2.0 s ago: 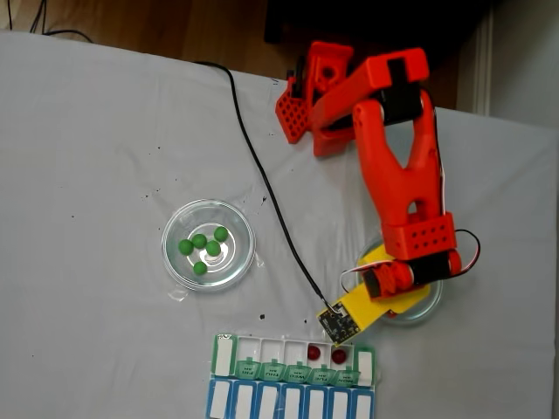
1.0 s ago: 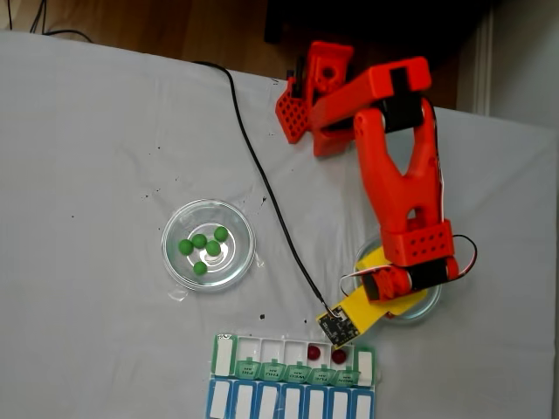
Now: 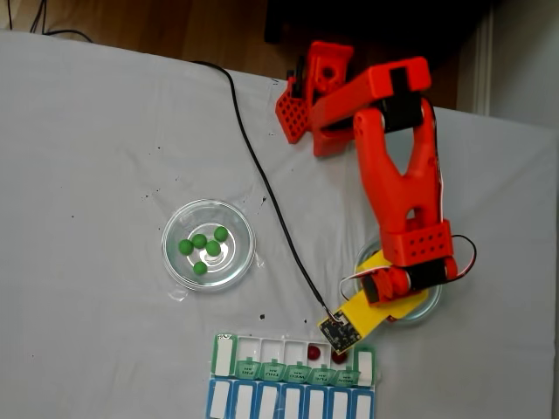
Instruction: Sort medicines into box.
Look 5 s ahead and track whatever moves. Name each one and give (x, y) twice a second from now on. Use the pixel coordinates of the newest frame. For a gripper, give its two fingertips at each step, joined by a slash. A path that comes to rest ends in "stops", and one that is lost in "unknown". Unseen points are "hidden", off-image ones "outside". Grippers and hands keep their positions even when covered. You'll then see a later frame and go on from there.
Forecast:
red and yellow gripper: (375, 290)/(368, 278) (374, 292)/(367, 279) (375, 289)/(368, 277) (378, 289)/(371, 277) (365, 302)/(359, 290) (331, 326)/(328, 314) (303, 347)/(302, 334) (300, 352)/(298, 339) (298, 356)/(297, 343) (297, 359)/(295, 342) (296, 366)/(295, 342)

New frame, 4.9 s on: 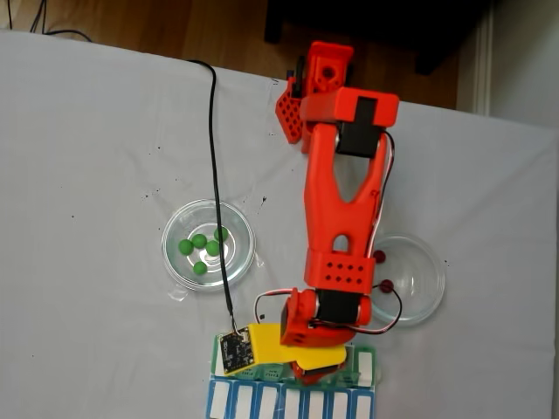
red and yellow gripper: (296, 368)/(294, 342) (297, 361)/(295, 342) (301, 334)/(298, 320) (355, 308)/(349, 294) (396, 287)/(387, 273) (397, 288)/(389, 274) (398, 287)/(389, 273) (397, 288)/(388, 274) (395, 289)/(385, 275) stops

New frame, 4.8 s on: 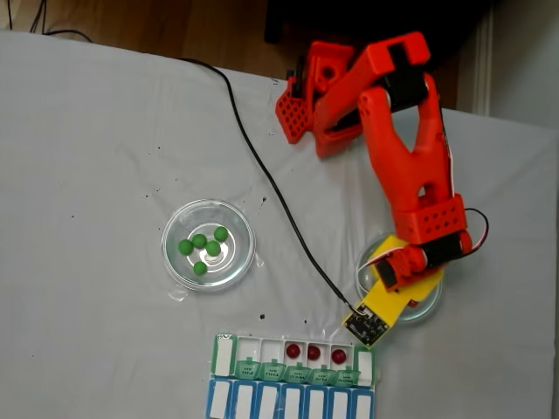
red and yellow gripper: (393, 290)/(383, 276) (392, 291)/(383, 278) (392, 291)/(383, 279) (392, 291)/(383, 279) (386, 296)/(379, 284) (371, 308)/(367, 295) (316, 332)/(315, 319) (278, 348)/(279, 334) (266, 352)/(268, 339) (262, 358)/(265, 345) (268, 355)/(270, 342)

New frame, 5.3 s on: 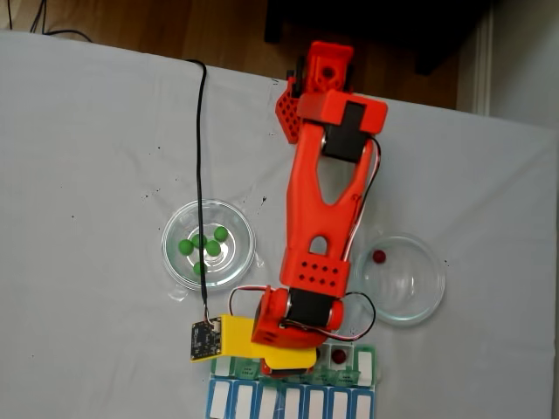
red and yellow gripper: (271, 354)/(273, 340) (271, 374)/(273, 340) (285, 350)/(287, 330) (315, 326)/(314, 312) (349, 304)/(346, 290) (384, 281)/(378, 267) (384, 265)/(378, 251) (381, 264)/(375, 249) (386, 264)/(380, 250) stops

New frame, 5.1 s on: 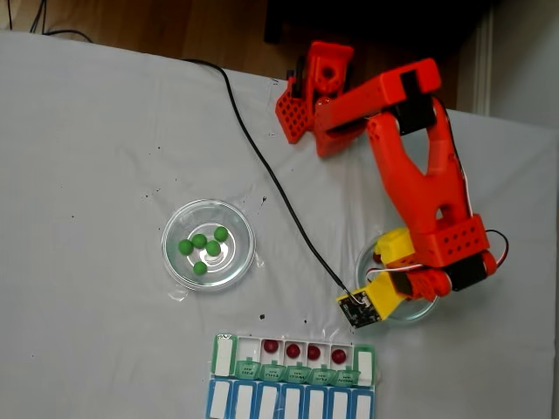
red pill: (379, 257) (379, 257) (379, 257) (381, 259) (382, 260) (382, 261) (382, 261) hidden hidden (390, 292) hidden
red and yellow gripper: (384, 263)/(378, 246) (384, 264)/(377, 247) (386, 264)/(379, 247) (386, 265)/(379, 250) (385, 266)/(379, 253) (385, 267)/(379, 253) (384, 267)/(379, 254) (383, 267)/(377, 254) (387, 272)/(381, 259) (392, 293)/(386, 277) (348, 320)/(346, 303)

